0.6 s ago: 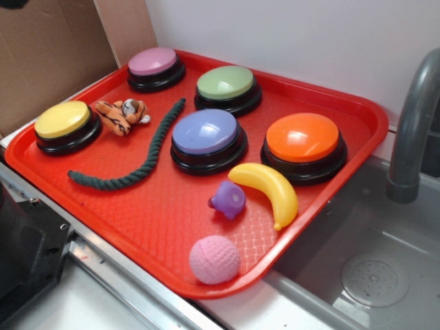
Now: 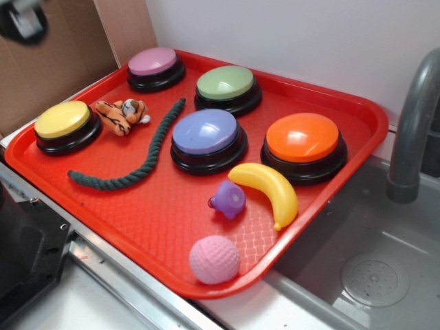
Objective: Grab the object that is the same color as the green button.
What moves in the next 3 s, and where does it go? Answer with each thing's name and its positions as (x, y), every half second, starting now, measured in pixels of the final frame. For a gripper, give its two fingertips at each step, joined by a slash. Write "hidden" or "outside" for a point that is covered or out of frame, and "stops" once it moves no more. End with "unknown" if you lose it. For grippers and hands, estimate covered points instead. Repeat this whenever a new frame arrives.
dark green rope: (144, 165) (144, 165) (144, 165) (146, 166) (145, 168) (134, 158) (115, 122)
robot's right gripper: (2, 20)/(34, 32) (87, 98)/(113, 124) (118, 155)/(143, 183) (134, 177)/(154, 197) (138, 181)/(148, 192) (125, 176)/(133, 183) (124, 80)/(135, 85)

